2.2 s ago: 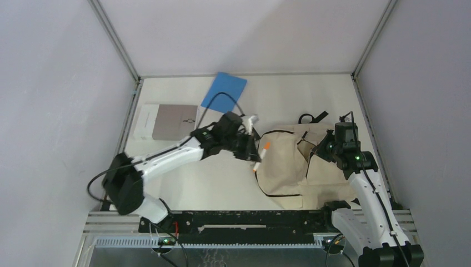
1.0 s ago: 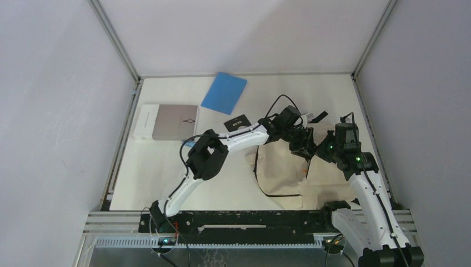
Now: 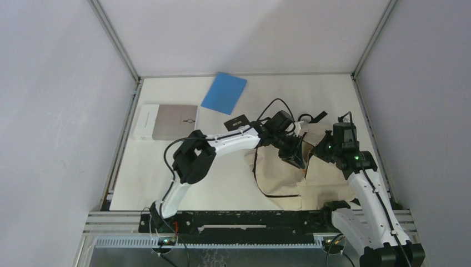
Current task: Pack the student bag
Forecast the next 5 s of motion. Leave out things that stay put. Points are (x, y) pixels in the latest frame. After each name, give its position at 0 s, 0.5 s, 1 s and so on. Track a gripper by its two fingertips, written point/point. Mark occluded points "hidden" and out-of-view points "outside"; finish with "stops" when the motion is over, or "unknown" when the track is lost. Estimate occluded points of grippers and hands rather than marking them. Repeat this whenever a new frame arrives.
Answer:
light blue highlighter: hidden (191, 144) (191, 144) hidden hidden hidden (194, 148) (226, 156) (293, 159) hidden hidden
robot's left gripper: (301, 168)/(304, 168) (315, 175)/(315, 175) (292, 173)/(297, 174) (223, 144)/(234, 142) (191, 150)/(202, 143) (189, 151)/(200, 143) (193, 147)/(193, 146) (227, 154)/(228, 154) (296, 164)/(298, 164) (315, 161)/(318, 161) (305, 166)/(314, 167)

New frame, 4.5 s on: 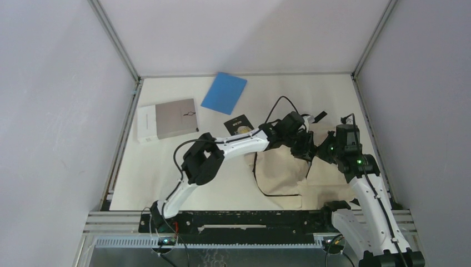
robot's left gripper: (314, 161)/(318, 161) (305, 167)/(313, 168) (297, 162)/(303, 163) (294, 154)/(299, 155) (290, 146)/(290, 146) (290, 150)/(299, 150) (293, 152)/(298, 152) (291, 150)/(291, 150) stops
robot's right gripper: (315, 150)/(315, 150) (315, 152)/(315, 152) (315, 152)/(315, 152) (314, 152)/(314, 152) (309, 158)/(309, 158) (309, 157)/(309, 157) (309, 157)/(309, 157) (308, 157)/(308, 157) (296, 156)/(303, 159) (303, 146)/(304, 146) (292, 154)/(293, 155)

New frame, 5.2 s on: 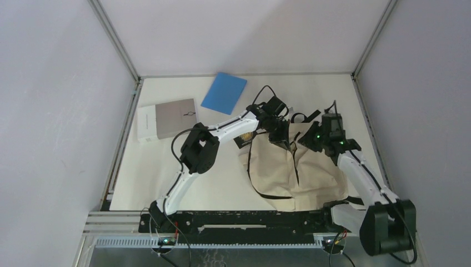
robot's left gripper: (290, 149)/(290, 149) (289, 150)/(290, 150) (277, 149)/(282, 149) (273, 145)/(279, 144) (275, 143)/(281, 143) (284, 140)/(289, 138) (288, 144)/(293, 143) (293, 143)/(293, 143) (295, 141)/(295, 141) (293, 135)/(293, 135) (291, 131)/(291, 131)
robot's right gripper: (299, 141)/(301, 142) (293, 151)/(294, 151) (295, 135)/(300, 137) (292, 135)/(296, 137) (294, 134)/(294, 134) (295, 145)/(295, 145) (295, 144)/(295, 144) (296, 145)/(296, 145) (297, 151)/(297, 151) (297, 164)/(297, 164) (295, 183)/(295, 183)

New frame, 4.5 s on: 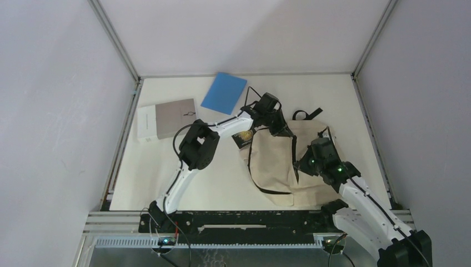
beige backpack: (294, 164) (294, 163) (294, 162) (294, 162) (299, 161) (324, 161) (330, 161) stops
grey and white book: (167, 119) (167, 119) (167, 119) (167, 119) (167, 119) (167, 119) (167, 119) (165, 119) (160, 121) stops
robot's left gripper: (292, 135)/(292, 135) (291, 131)/(291, 131) (291, 130)/(300, 125) (258, 112)/(273, 107) (222, 124)/(238, 119) (211, 125)/(227, 120) (193, 112)/(210, 108) (185, 114)/(201, 112) (188, 115)/(188, 115) (200, 140)/(200, 140) (189, 112)/(206, 110)
robot's right gripper: (296, 165)/(296, 165) (295, 184)/(295, 184) (293, 181)/(302, 186) (270, 162)/(284, 164) (247, 158)/(257, 158) (283, 162)/(294, 163) (273, 161)/(289, 162) (270, 163)/(285, 163) stops

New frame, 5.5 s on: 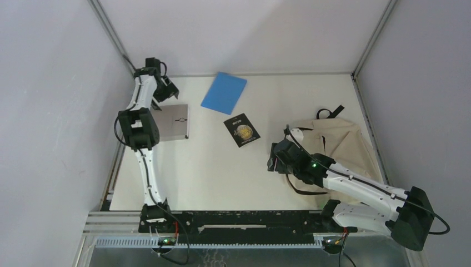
grey and white book: (158, 123) (163, 125) (167, 127) (167, 126) (166, 125) (171, 127) (185, 134) (194, 139) (194, 139) (192, 139) (189, 139)
robot's left gripper: (162, 109)/(177, 98) (173, 114)/(185, 101) (204, 136)/(219, 127) (165, 111)/(182, 102) (137, 104)/(152, 94) (139, 111)/(152, 101) (172, 109)/(185, 103) (172, 111)/(189, 104) (168, 142)/(184, 130) (168, 155)/(180, 140) (167, 149)/(179, 134)
robot's right gripper: (269, 163)/(283, 164) (266, 164)/(280, 165) (264, 162)/(277, 163) (265, 162)/(279, 163) (266, 162)/(280, 163) (264, 165)/(278, 165) (261, 164)/(275, 164) (255, 163)/(269, 163) (225, 138)/(239, 138) (204, 145)/(215, 145) (208, 158)/(219, 157)

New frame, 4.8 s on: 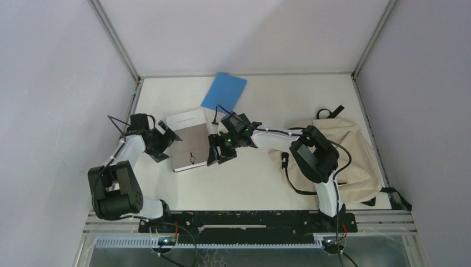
grey and white book: (189, 139) (189, 140) (185, 140) (185, 140) (188, 141) (194, 148) (200, 158) (207, 154) (215, 145) stops
robot's left gripper: (169, 156)/(180, 140) (167, 149)/(178, 135) (169, 152)/(180, 138) (169, 152)/(180, 138) (171, 149)/(183, 137) (183, 145)/(196, 135) (166, 140)/(183, 129) (175, 164)/(190, 152) (191, 178)/(198, 161) (201, 177)/(203, 158) (206, 174)/(206, 155)
robot's right gripper: (208, 163)/(218, 162) (206, 127)/(217, 130) (194, 126)/(200, 127) (197, 130)/(202, 131) (204, 134)/(204, 134) (208, 149)/(208, 149) (214, 152)/(214, 152) (231, 136)/(231, 136) stops

